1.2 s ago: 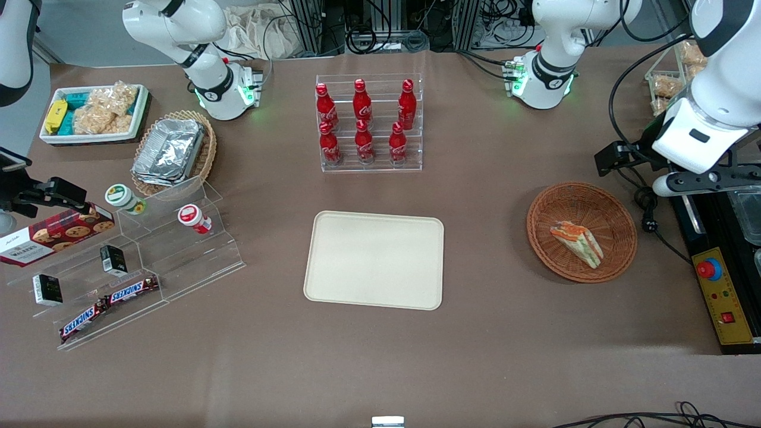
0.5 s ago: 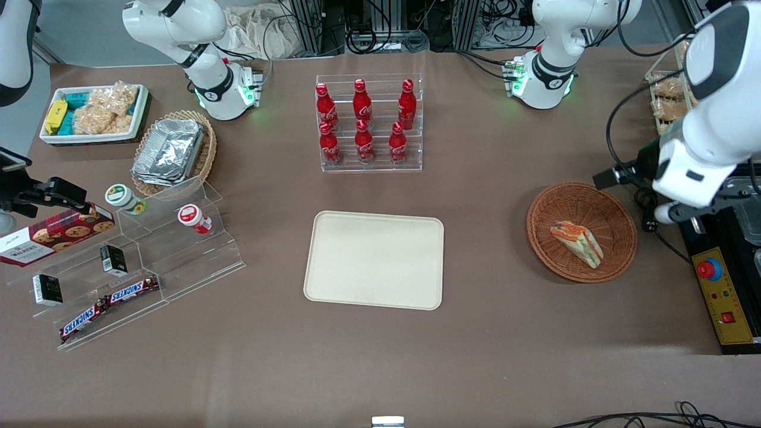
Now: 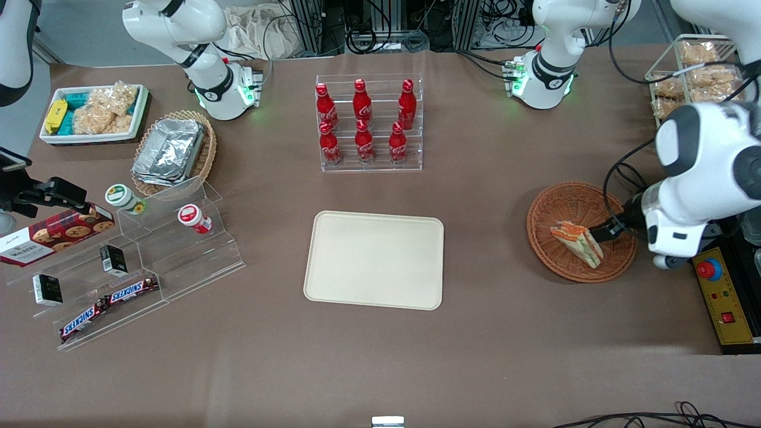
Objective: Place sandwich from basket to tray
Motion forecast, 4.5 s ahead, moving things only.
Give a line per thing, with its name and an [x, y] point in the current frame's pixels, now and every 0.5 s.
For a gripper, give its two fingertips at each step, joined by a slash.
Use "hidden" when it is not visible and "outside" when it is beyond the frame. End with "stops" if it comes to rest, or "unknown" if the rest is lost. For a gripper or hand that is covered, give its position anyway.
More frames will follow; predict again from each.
wrapped triangular sandwich: [578, 244] [578, 242] [578, 241] [579, 238] [522, 233] [450, 251] [427, 266] stops
right gripper: [625, 233]/[625, 247] [612, 235]/[609, 248] [599, 237]/[593, 249] [590, 234]/[582, 246] [532, 224]/[522, 236] [459, 248]/[444, 252] [435, 266]/[419, 266] [478, 251]/[464, 254] [539, 226]/[529, 234] [600, 201]/[595, 214]

